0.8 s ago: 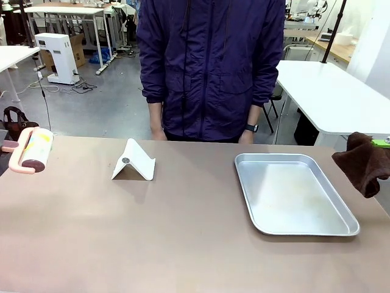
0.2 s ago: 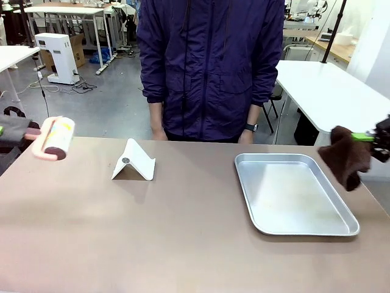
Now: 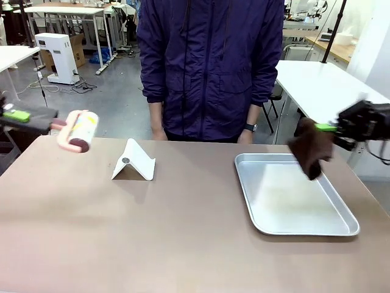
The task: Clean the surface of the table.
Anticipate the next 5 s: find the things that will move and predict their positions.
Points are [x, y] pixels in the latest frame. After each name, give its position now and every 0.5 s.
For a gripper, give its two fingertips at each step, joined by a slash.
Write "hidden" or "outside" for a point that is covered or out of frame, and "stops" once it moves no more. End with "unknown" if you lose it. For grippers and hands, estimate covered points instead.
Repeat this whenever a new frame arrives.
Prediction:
pink lint roller with black handle: [59, 127] [124, 121] [141, 144] [142, 145] [143, 146] [143, 150] [138, 154] [138, 156] stops
brown cloth: [311, 147] [230, 158] [210, 183] [211, 185] stops
robot's left gripper: [33, 118]/[32, 125] [106, 109]/[102, 114] [130, 129]/[125, 133] [133, 133]/[128, 136] [133, 133]/[129, 136] [135, 137]/[130, 140] [130, 143]/[125, 146] [132, 145]/[126, 148] [132, 145]/[126, 148] [133, 147]/[128, 149] [138, 142]/[119, 151]
robot's right gripper: [310, 131]/[310, 127] [228, 146]/[228, 144] [210, 171]/[208, 169] [216, 178]/[214, 176] [216, 178]/[214, 177] [216, 178]/[214, 177] [216, 178]/[214, 177] [216, 178]/[214, 177] [216, 179]/[214, 177] [216, 179]/[214, 177] [223, 183]/[210, 169]

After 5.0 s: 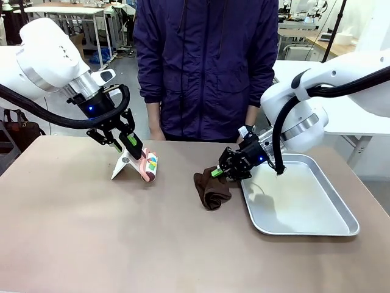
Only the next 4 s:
brown cloth: [213, 187] [214, 187] [216, 188] [219, 188] stops
robot's left gripper: [138, 142]/[119, 151] [137, 137]/[114, 148] [136, 134]/[112, 146] [130, 125]/[106, 139] [104, 127]/[85, 143] [65, 131]/[62, 153] [15, 123]/[27, 152] [5, 122]/[21, 152] [4, 122]/[19, 151]
robot's right gripper: [223, 183]/[210, 169] [220, 183]/[209, 170] [223, 182]/[209, 165] [232, 168]/[217, 151] [246, 158]/[226, 144] [275, 156]/[262, 132] [330, 153]/[335, 121] [337, 157]/[345, 126] [339, 156]/[347, 124]

